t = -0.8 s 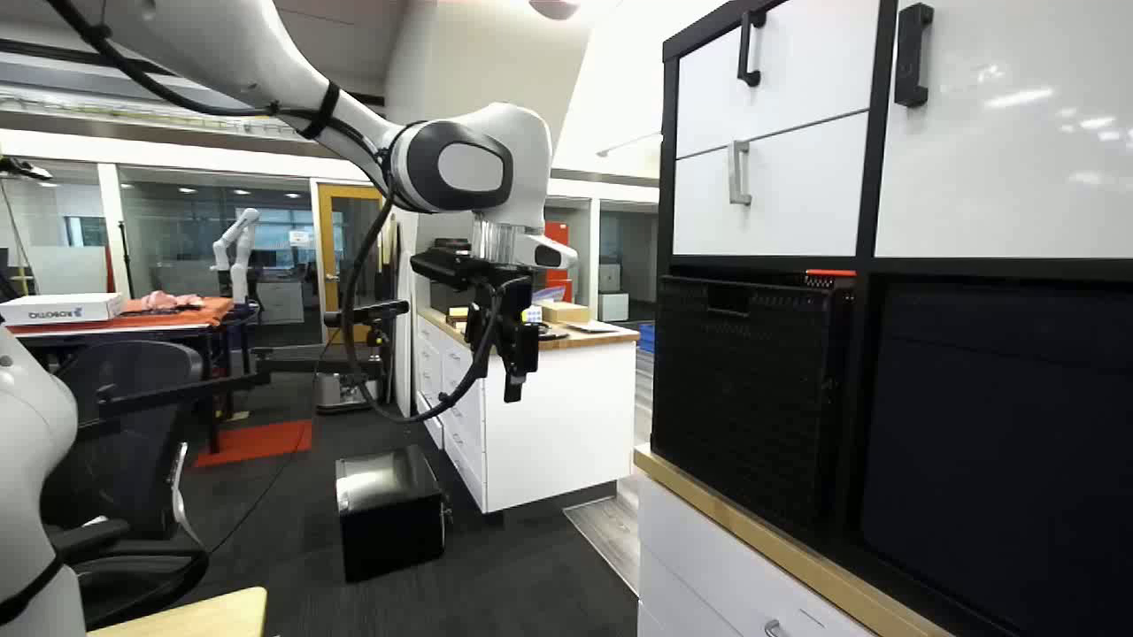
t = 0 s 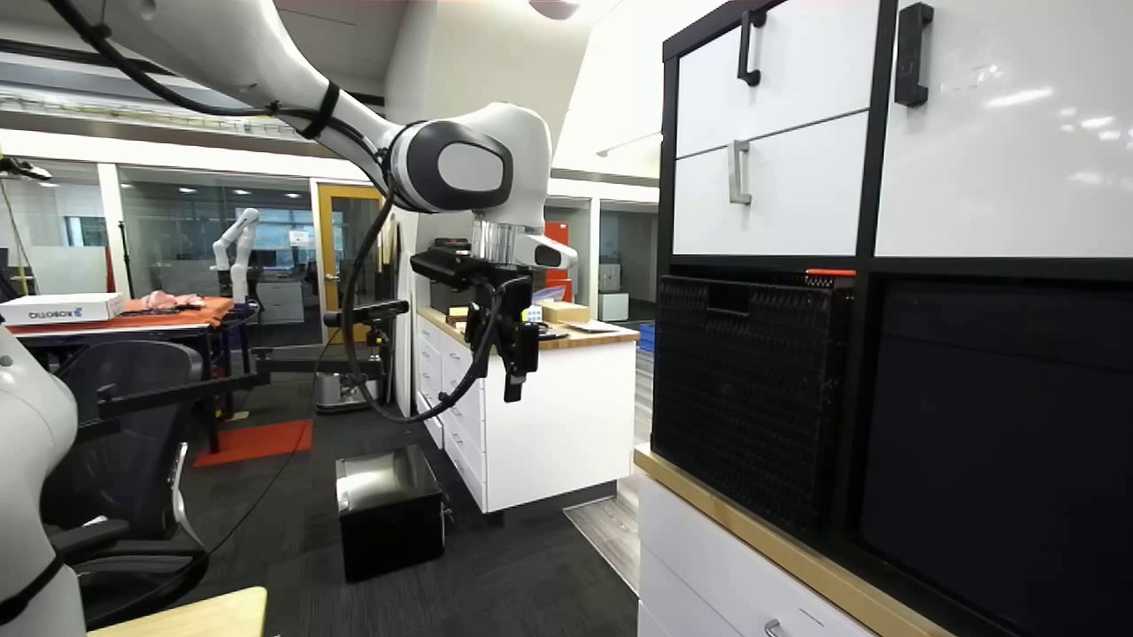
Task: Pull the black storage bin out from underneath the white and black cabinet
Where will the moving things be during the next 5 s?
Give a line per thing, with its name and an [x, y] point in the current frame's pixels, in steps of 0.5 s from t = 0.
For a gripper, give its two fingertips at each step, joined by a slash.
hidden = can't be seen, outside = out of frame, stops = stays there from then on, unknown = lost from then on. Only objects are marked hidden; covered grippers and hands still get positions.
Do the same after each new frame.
black two-finger gripper: [487, 377]/[512, 402] [490, 380]/[521, 403] [492, 384]/[531, 405] [539, 381]/[593, 393] [583, 364]/[648, 368] [607, 340]/[675, 332] [616, 324]/[678, 302] [624, 309]/[681, 273] [635, 309]/[689, 269] [646, 310]/[697, 267] [657, 312]/[706, 266]

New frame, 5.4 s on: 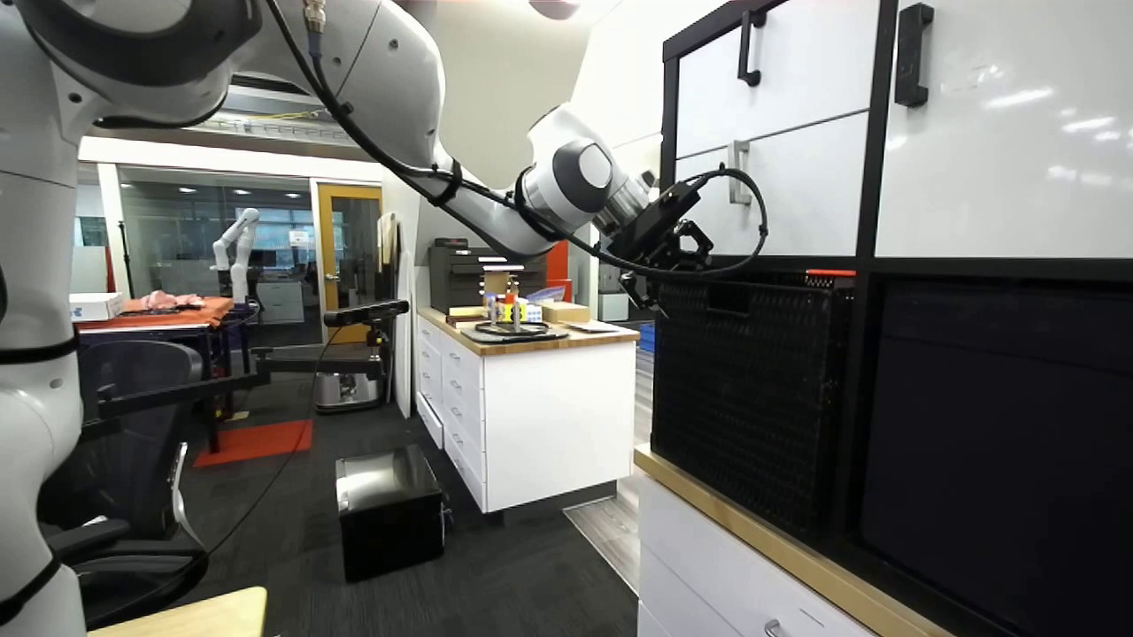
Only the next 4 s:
black woven storage bin: [793, 400] [793, 400] [786, 400] [763, 401] [741, 403] [728, 405] stops
black two-finger gripper: [666, 318]/[715, 271] [675, 309]/[716, 283] [680, 299]/[703, 283] [659, 298]/[679, 283] [638, 297]/[656, 283] [620, 288]/[645, 274] [599, 284]/[644, 257] [589, 279]/[644, 255] [584, 272]/[644, 258]

